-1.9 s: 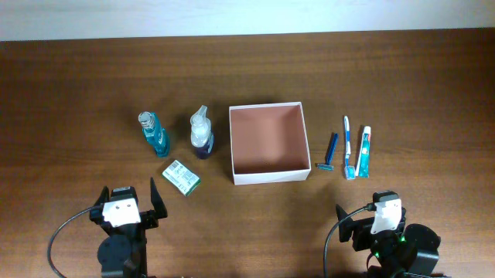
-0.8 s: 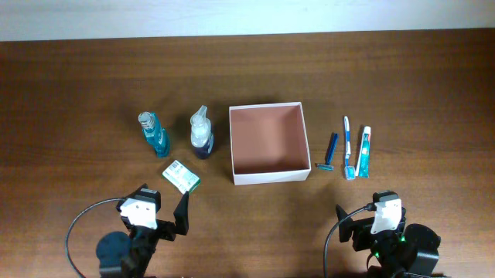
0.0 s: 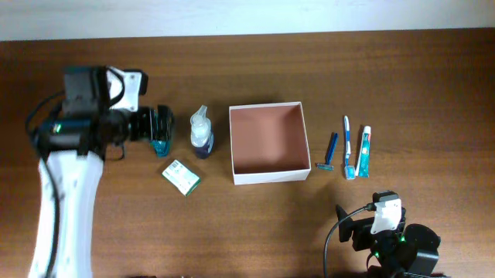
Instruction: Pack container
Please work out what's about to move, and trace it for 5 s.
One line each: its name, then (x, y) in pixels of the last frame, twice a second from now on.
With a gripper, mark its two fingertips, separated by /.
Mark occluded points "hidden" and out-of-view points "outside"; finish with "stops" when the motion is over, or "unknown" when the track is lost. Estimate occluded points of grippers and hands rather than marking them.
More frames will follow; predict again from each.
teal mouthwash bottle: (155, 135) (155, 135) (155, 138) (157, 110) (229, 104) (273, 114) (284, 122) stops
robot's left gripper: (134, 120)/(173, 120) (139, 131)/(171, 128) (149, 133)/(161, 132) (134, 100)/(150, 99) (229, 92)/(245, 97) (268, 115)/(279, 120) (277, 114)/(299, 128) (259, 104)/(294, 126) (205, 78)/(247, 94) (177, 119)/(214, 126) (194, 132)/(209, 134)

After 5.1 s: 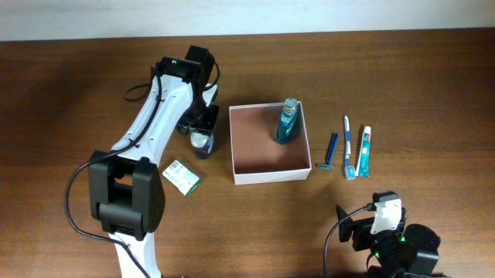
clear pump bottle with purple liquid: (202, 134) (198, 118) (254, 116) (263, 120) stops
green and white soap box: (181, 178) (181, 178) (181, 178) hidden hidden (181, 178) (181, 178) (181, 174) (180, 166) (179, 158) (199, 147)
robot's left gripper: (195, 132)/(208, 135) (190, 115)/(206, 118) (244, 110)/(260, 116) (256, 115)/(271, 120) (242, 115)/(268, 125) (194, 92)/(231, 102) (161, 165)/(200, 160) (168, 189)/(196, 169) (172, 191)/(196, 170) (174, 190)/(190, 181) (188, 124)/(208, 122)

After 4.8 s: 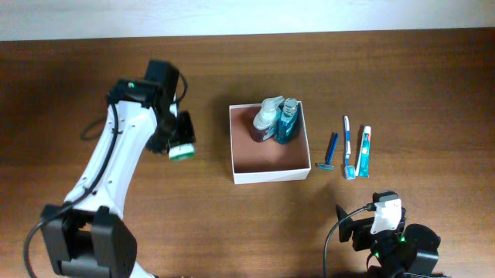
green and white soap box: (179, 145) (228, 151) (260, 156) (264, 158) stops
robot's left gripper: (173, 145)/(191, 140) (218, 123)/(243, 122) (226, 132)/(249, 130) (150, 112)/(188, 105) (101, 140)/(156, 129) stops
robot's right gripper: (338, 207)/(375, 199) (338, 207)/(375, 199) (338, 207)/(375, 199) (338, 207)/(375, 199) (336, 206)/(372, 196) (341, 191)/(376, 179) (361, 146)/(399, 157) (326, 133)/(359, 142) (321, 150)/(335, 154) (331, 154)/(339, 157) (333, 154)/(341, 157)

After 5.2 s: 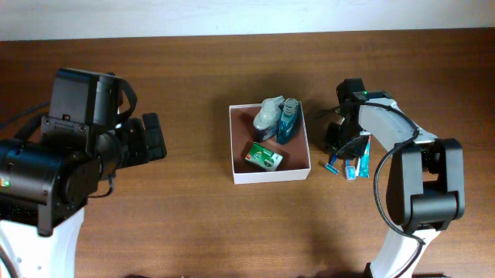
blue razor: (335, 155) (335, 154) (321, 136) hidden (241, 141) stops
blue and white toothbrush: (348, 149) (348, 149) (348, 149) hidden (348, 149) (348, 149) (348, 149) (348, 150) (341, 146) (304, 143) (274, 153)
robot's right gripper: (330, 154)/(340, 158) (335, 155)/(335, 155) (315, 135)/(315, 135) (267, 139)/(267, 138) (262, 150)/(265, 139) (286, 119)/(301, 104) (350, 127)/(370, 128) (341, 139)/(353, 140) (350, 149)/(350, 149) (286, 136)/(286, 136) (263, 147)/(263, 142)

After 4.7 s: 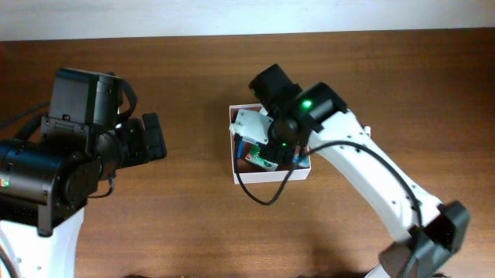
blue and white toothbrush: (275, 151) (273, 154) (270, 158) (268, 161) (268, 161) (268, 161) (269, 161) (272, 159) stops
teal toothpaste tube: (364, 152) (364, 152) (364, 152) (364, 152) (365, 153) (352, 149) (310, 142) (278, 147) (269, 152) stops
robot's right gripper: (267, 150)/(267, 150) (263, 148)/(263, 140) (322, 97)/(356, 89) (352, 113)/(381, 118) (353, 142)/(370, 146) (362, 148)/(362, 148) (280, 136)/(280, 135) (268, 150)/(270, 140) (259, 139)/(289, 105) (356, 143)/(411, 124) (373, 197)/(424, 191)

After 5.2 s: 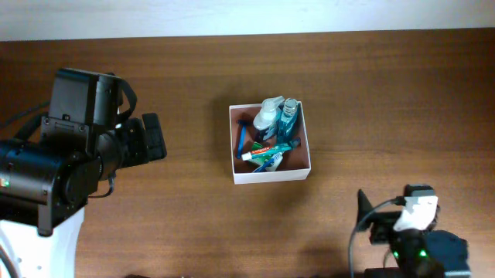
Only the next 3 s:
robot's left gripper: (101, 144)/(155, 133) (101, 144)/(155, 133) (101, 144)/(155, 133) (41, 158)/(89, 129) (114, 201)/(149, 184) stops
robot's right gripper: (359, 190)/(403, 187) (342, 195)/(379, 192) stops

